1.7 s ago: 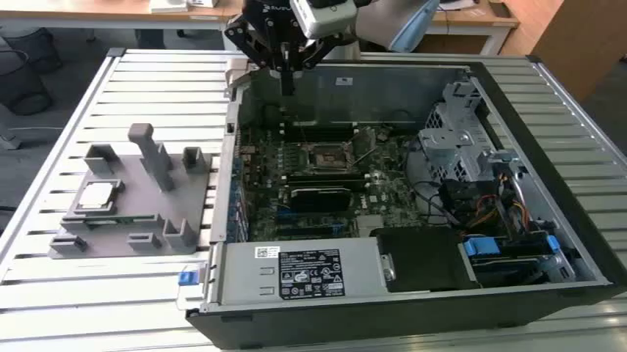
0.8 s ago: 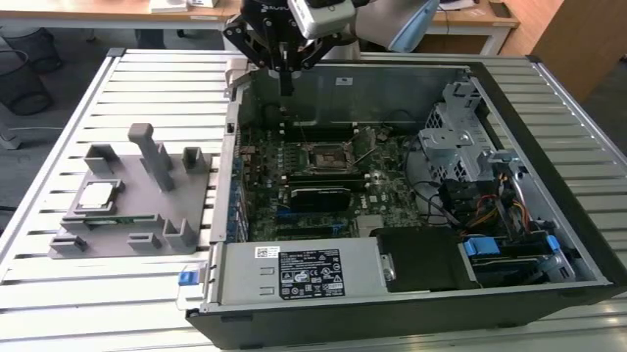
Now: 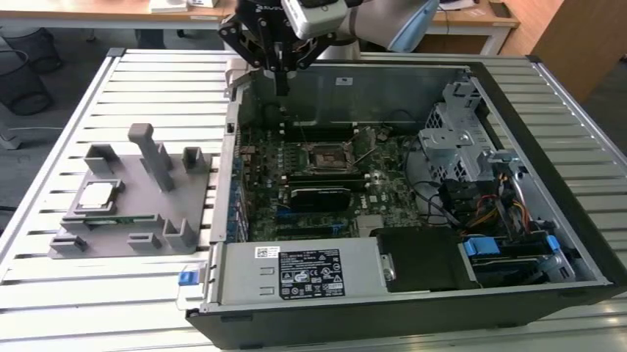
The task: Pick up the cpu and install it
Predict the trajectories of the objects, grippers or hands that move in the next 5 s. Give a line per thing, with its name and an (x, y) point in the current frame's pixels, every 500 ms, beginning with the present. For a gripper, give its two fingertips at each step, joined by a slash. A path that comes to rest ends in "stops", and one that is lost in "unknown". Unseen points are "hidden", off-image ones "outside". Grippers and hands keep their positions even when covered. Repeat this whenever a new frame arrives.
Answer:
gripper: (283, 97)/(283, 97) (281, 97)/(281, 97) (279, 97)/(279, 97) (277, 97)/(277, 97) (275, 97)/(274, 97) (272, 97)/(272, 97) (269, 97)/(269, 97) (266, 97)/(266, 97) (263, 97)/(263, 97) (260, 97)/(260, 97) (258, 97)/(257, 97)

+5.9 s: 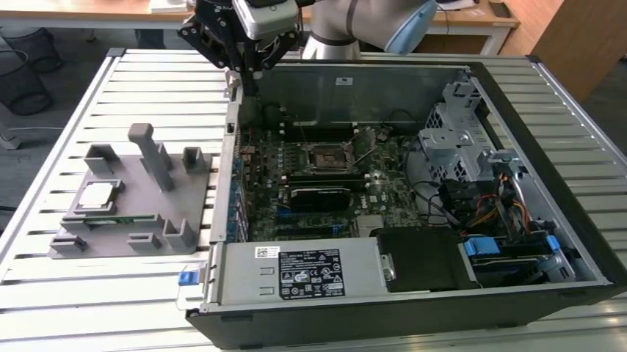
gripper: (253, 98)/(253, 98) (251, 98)/(251, 98) (249, 98)/(248, 98) (246, 98)/(246, 98) (240, 98)/(240, 98) (229, 98)/(228, 98) (215, 99)/(215, 99) (204, 99)/(203, 99) (193, 99)/(193, 99) (182, 100)/(181, 100) (169, 100)/(169, 100)

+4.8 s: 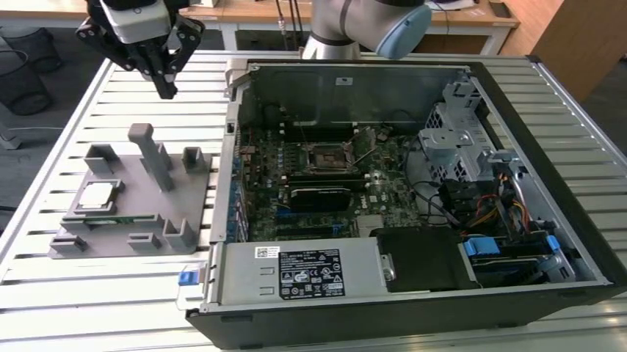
gripper: (175, 100)/(174, 100) (160, 101)/(159, 101) (142, 101)/(142, 101) (124, 102)/(124, 102) (106, 102)/(105, 102) (87, 103)/(87, 103) (69, 103)/(68, 103) (51, 103)/(51, 103) (50, 104)/(49, 104) (53, 110)/(52, 110) (56, 115)/(56, 115)

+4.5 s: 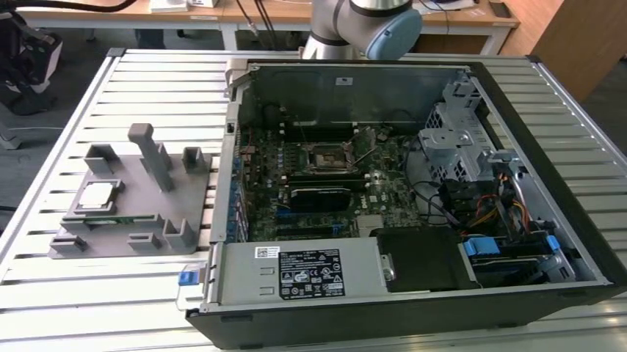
gripper: (53, 110)/(52, 110) (56, 115)/(56, 115) (59, 119)/(58, 119) (54, 128)/(53, 128) (55, 133)/(54, 133) (65, 138)/(50, 138) (75, 142)/(45, 142) (82, 146)/(40, 147) (86, 150)/(41, 151) (89, 154)/(45, 155) (92, 158)/(48, 159)

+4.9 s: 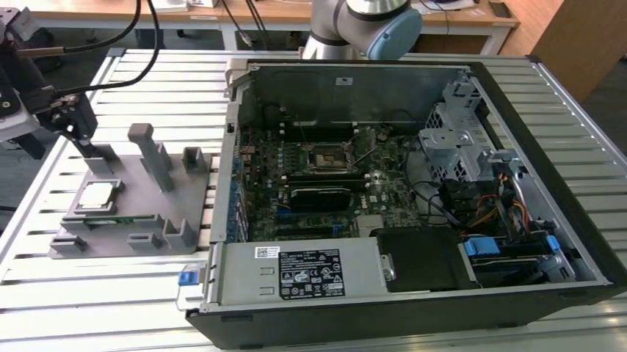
gripper: (92, 157)/(48, 159) (94, 162)/(51, 163) (96, 167)/(54, 168) (99, 170)/(57, 171) (101, 173)/(59, 174) (103, 176)/(61, 177) (106, 178)/(61, 179) (108, 179)/(64, 180) (107, 183)/(64, 184) (110, 186)/(67, 187) (113, 189)/(71, 190)

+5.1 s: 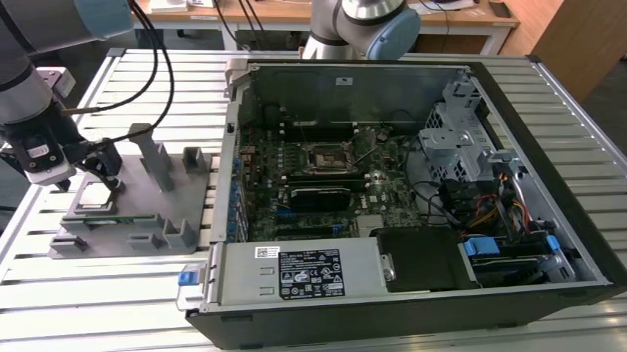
gripper: (114, 190)/(72, 191) (116, 192)/(74, 193) (118, 194)/(76, 195) (117, 195)/(79, 196) (116, 196)/(80, 197) (116, 197)/(80, 198) stops

